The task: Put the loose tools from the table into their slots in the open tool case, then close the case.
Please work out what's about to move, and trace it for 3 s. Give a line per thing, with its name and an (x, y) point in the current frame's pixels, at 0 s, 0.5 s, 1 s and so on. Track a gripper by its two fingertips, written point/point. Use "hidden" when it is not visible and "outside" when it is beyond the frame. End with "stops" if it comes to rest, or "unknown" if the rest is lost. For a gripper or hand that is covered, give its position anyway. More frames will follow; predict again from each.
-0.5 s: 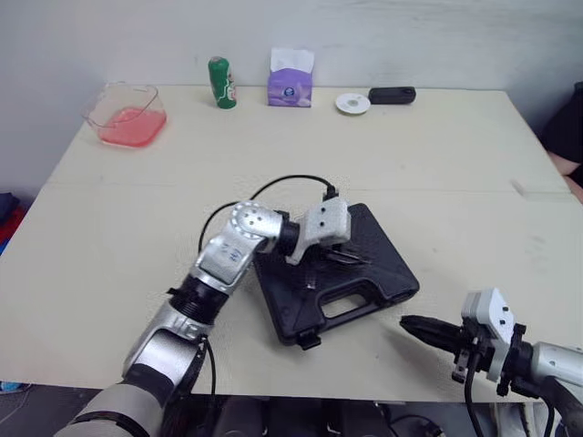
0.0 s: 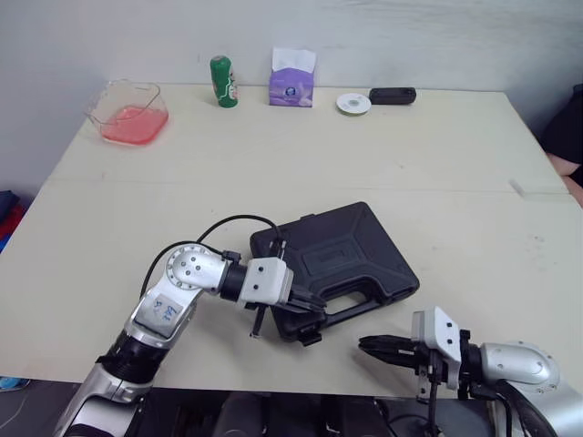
black plastic tool case: (333, 270) (333, 270) (332, 270) (328, 270) (323, 270) stops
left gripper: (325, 310)/(327, 303) (315, 311)/(318, 304) (305, 311)/(308, 305) (300, 313)/(302, 307) (297, 314)/(299, 308) (291, 310)/(293, 304) (274, 296)/(276, 288)
right gripper: (358, 346)/(359, 340) (336, 347)/(336, 341) (313, 349)/(313, 342) (301, 346)/(301, 339) (296, 341)/(297, 335) (303, 338)/(304, 331) (347, 329)/(347, 322)

